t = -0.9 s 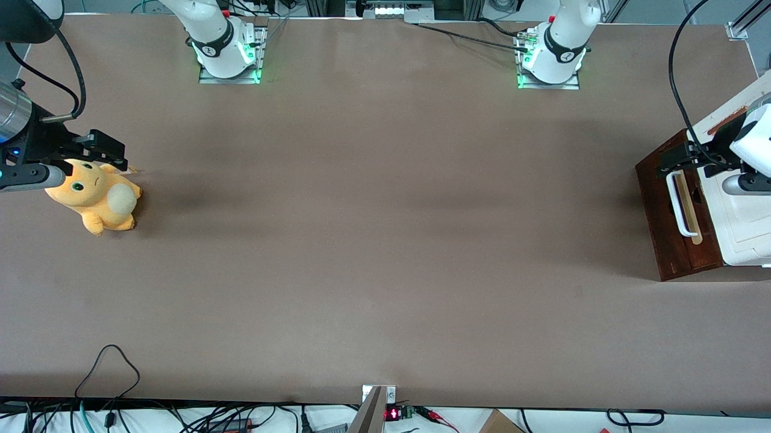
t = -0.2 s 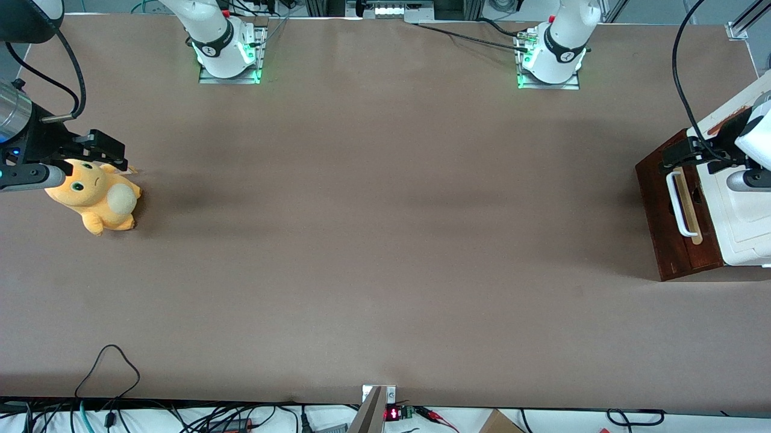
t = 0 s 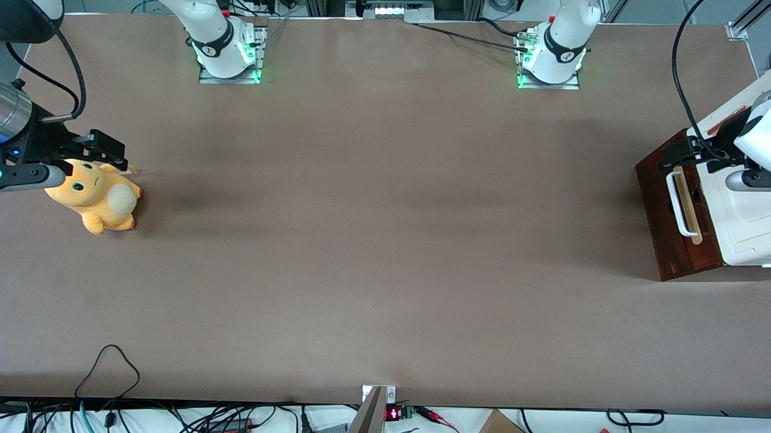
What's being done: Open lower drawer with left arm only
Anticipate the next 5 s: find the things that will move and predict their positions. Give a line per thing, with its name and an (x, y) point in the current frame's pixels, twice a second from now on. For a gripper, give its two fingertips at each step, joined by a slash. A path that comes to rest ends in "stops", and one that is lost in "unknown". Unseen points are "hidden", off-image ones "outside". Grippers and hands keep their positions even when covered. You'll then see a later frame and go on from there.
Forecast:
gripper: (661, 169)/(707, 169) (657, 166)/(703, 167) (658, 168)/(707, 171) (660, 176)/(716, 173) (658, 198)/(701, 190) (657, 207)/(687, 197) (668, 214)/(693, 205) (676, 215)/(697, 207) (681, 214)/(695, 209) stops

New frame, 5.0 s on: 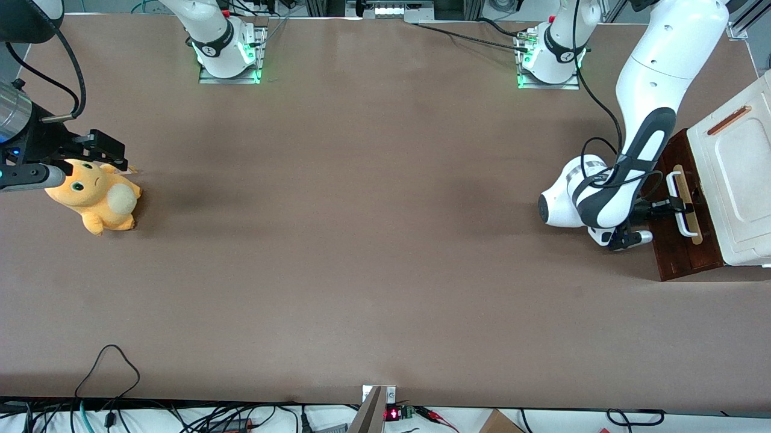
dark wooden lower drawer with handle: (690, 204) (690, 204) (690, 204) (686, 204) (673, 204) stops
gripper: (684, 212)/(695, 208) (686, 212)/(696, 208) (688, 211)/(693, 209) (679, 213)/(684, 211) (651, 214)/(656, 212) (646, 216)/(655, 213) (624, 219)/(650, 208) (597, 211)/(636, 200) (597, 177)/(645, 171) (627, 162)/(675, 162) (622, 163)/(670, 164)

